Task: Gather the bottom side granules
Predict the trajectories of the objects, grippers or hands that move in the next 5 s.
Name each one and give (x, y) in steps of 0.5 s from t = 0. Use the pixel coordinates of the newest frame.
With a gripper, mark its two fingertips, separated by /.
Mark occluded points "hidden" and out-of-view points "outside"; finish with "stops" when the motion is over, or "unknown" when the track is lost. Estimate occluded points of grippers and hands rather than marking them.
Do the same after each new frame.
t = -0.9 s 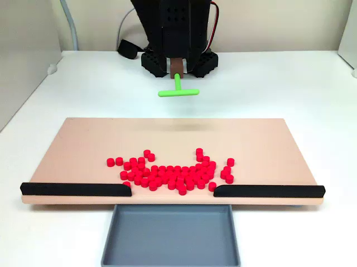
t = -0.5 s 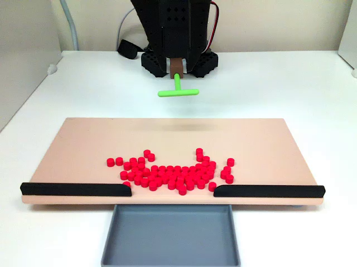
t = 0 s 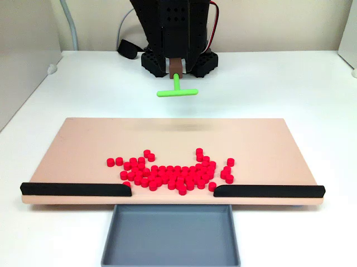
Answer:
green T-shaped pusher with brown handle: (177, 78) (177, 78) (181, 84) (186, 90) (190, 95) (195, 116) (196, 127) (200, 132) (202, 137) (206, 143) (205, 141)
gripper: (168, 71)/(176, 71) (168, 72)/(176, 71) (166, 68)/(173, 68) (171, 71)/(178, 71) (182, 86)/(189, 85) (189, 109)/(196, 109) (191, 122)/(198, 122) (195, 130)/(202, 130) (196, 136)/(203, 136) (198, 143)/(205, 143) (197, 146)/(205, 145)

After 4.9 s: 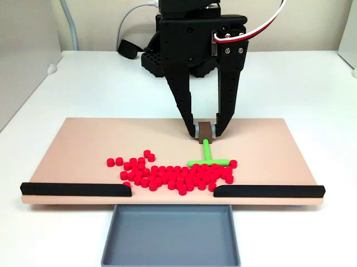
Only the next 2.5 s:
green T-shaped pusher with brown handle: (207, 145) (197, 125) (186, 109) (175, 94) (165, 92) (165, 91)
gripper: (198, 146)/(205, 146) (191, 120)/(198, 120) (169, 91)/(176, 90) (164, 84)/(172, 84) (160, 88)/(168, 87) (158, 86)/(166, 86)

